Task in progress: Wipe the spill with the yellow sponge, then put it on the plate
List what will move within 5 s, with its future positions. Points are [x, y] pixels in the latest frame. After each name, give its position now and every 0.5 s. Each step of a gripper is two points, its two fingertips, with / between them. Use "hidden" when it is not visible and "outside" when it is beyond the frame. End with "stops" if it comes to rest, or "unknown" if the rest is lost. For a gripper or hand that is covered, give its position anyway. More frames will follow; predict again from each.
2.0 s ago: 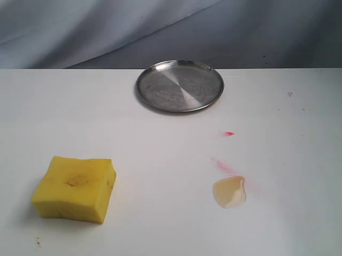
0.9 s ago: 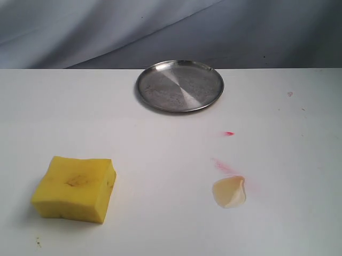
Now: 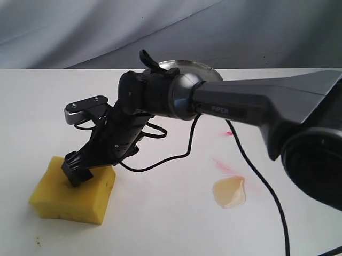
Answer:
yellow sponge: [73, 189] [75, 190] [156, 181] [203, 180] [226, 185] [209, 185] [198, 187] [257, 182] [223, 163] [148, 188] [202, 204]
robot's right gripper: [81, 181]/[115, 164] [94, 184]/[101, 180] [140, 171]/[146, 168] [254, 163]/[260, 162] [268, 182]/[274, 181] [212, 182]/[216, 180] [174, 196]/[178, 192] [282, 183]/[286, 181] [230, 153]/[234, 151] [153, 185]/[156, 182] [212, 205]/[216, 202]

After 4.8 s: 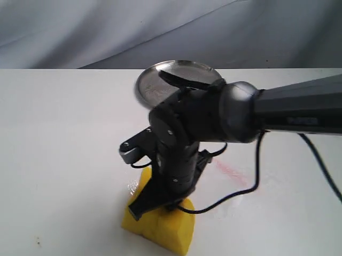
yellow sponge: [159, 212] [267, 193] [255, 159] [222, 190] [238, 203] [228, 178] [202, 142] [193, 96] [183, 78] stops
robot's right gripper: [170, 203]/[174, 200] [272, 189]/[277, 187] [265, 156]/[269, 155] [181, 184]/[185, 182] [251, 197]/[255, 196] [257, 174]/[261, 174] [192, 135]/[196, 134] [183, 39]/[187, 39] [187, 59]/[208, 61] [225, 49]/[225, 49] [287, 52]/[287, 52]

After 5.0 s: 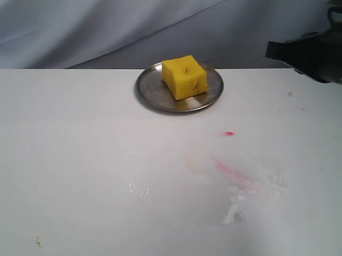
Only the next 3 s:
robot's right gripper: [287, 52]/[287, 52] [323, 92]/[323, 92] outside outside outside outside outside

